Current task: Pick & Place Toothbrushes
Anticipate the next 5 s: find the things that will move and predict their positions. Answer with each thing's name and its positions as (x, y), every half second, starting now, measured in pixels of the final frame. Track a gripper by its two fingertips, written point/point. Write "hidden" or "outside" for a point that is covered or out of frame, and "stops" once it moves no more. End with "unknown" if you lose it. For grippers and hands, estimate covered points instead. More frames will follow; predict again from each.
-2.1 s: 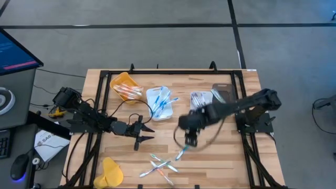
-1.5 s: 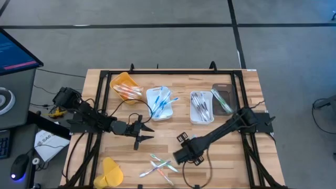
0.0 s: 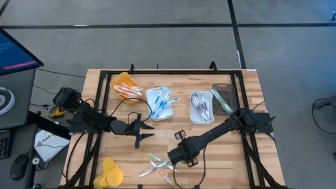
blue and white toothbrush: hidden (171, 157) (157, 159) (153, 154) (151, 150) (151, 148) (152, 147) (154, 143) (159, 123) (161, 98) (161, 99)
robot's left gripper: (155, 129)/(154, 134) (154, 137)/(153, 143) (152, 145)/(149, 151) (151, 148)/(149, 154) (151, 148)/(149, 154) (153, 147)/(151, 152) (153, 147)/(153, 147) (154, 145)/(154, 146) (163, 123)/(163, 124) (162, 94)/(162, 95) (164, 100)/(164, 101)
robot's right gripper: (184, 147)/(184, 147) (170, 156)/(170, 156) (158, 159)/(158, 159) (156, 155)/(156, 155) (153, 147)/(153, 147) (153, 146)/(153, 146) (154, 149)/(153, 145) (173, 140)/(174, 136) (190, 139)/(191, 135) stops

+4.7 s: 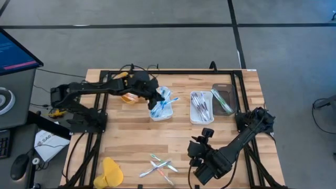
robot's left gripper: (164, 98)/(164, 99) (163, 100)/(163, 101) (158, 99)/(159, 101) (158, 98)/(160, 102) (158, 97)/(159, 103) (146, 141)/(142, 148) (143, 155)/(140, 160) (147, 157)/(144, 163) (148, 162)/(146, 167) (157, 172)/(155, 176) (154, 173)/(153, 177)
robot's right gripper: (190, 140)/(192, 136) (190, 140)/(191, 137) (190, 140)/(191, 137) (190, 140)/(191, 137) (190, 140)/(192, 137) (190, 140)/(191, 137) (190, 140)/(191, 136) (190, 140)/(191, 136) (189, 135)/(190, 131) (188, 129)/(189, 126) (192, 134)/(192, 131)

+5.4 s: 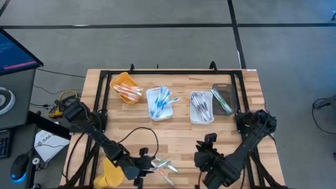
purple and white toothbrush: (155, 169) (155, 169) (155, 169) (156, 169) (157, 169) (158, 166) (159, 163) (159, 160) stops
robot's left gripper: (154, 168)/(153, 172) (154, 168)/(153, 172) (154, 167)/(154, 173) (154, 167)/(154, 173) (154, 166)/(154, 172) (153, 169)/(153, 170) (154, 170)/(154, 171) (158, 159)/(158, 160) stops
robot's right gripper: (196, 144)/(196, 140) (197, 147)/(197, 143) (193, 142)/(194, 138) (193, 142)/(193, 139) (192, 143)/(193, 139) (189, 146)/(190, 143) (185, 150)/(186, 147) (178, 160)/(178, 156) (171, 160)/(171, 156) (165, 163)/(164, 159) (164, 163)/(164, 162)

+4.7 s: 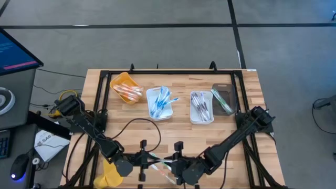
purple and white toothbrush: (161, 161) (161, 162) (162, 163) (184, 149) (198, 136) (198, 134) (209, 117) (205, 110) (203, 107) (205, 109) (205, 110)
robot's right gripper: (164, 162)/(164, 158) (164, 163)/(164, 162) (166, 163)/(166, 162) (182, 149)/(182, 149) (200, 138)/(201, 137) (201, 135)/(201, 135) (211, 120)/(212, 120) (207, 114)/(208, 113) (205, 109)/(205, 109) (207, 111)/(208, 111) (206, 113)/(207, 112)

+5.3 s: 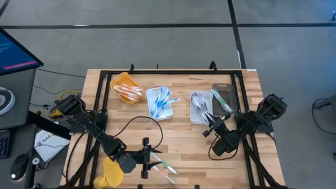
robot's right gripper: (205, 113)/(206, 113) (208, 113)/(209, 113) (208, 114)/(208, 113) (207, 113)/(207, 112) (201, 112)/(202, 111) (197, 112)/(198, 111) (196, 115)/(199, 112) (195, 117)/(200, 113) (195, 116)/(199, 113) (197, 113)/(201, 110) (198, 112)/(202, 109)

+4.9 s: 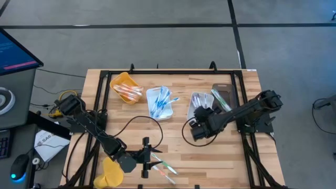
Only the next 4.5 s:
green and white toothbrush: (164, 164) (164, 164) (164, 164) (164, 164) (164, 164) (164, 164) (165, 163) (166, 160) (167, 154) (169, 155)
robot's left gripper: (162, 153)/(162, 162) (163, 154)/(163, 162) (162, 163)/(160, 171) (161, 159)/(159, 166) (159, 157)/(158, 165) (159, 157)/(157, 164) (160, 156)/(158, 163) (160, 156)/(159, 158) stops
robot's right gripper: (199, 111)/(202, 108) (196, 129)/(199, 125) (198, 148)/(199, 143) (194, 149)/(196, 144) stops

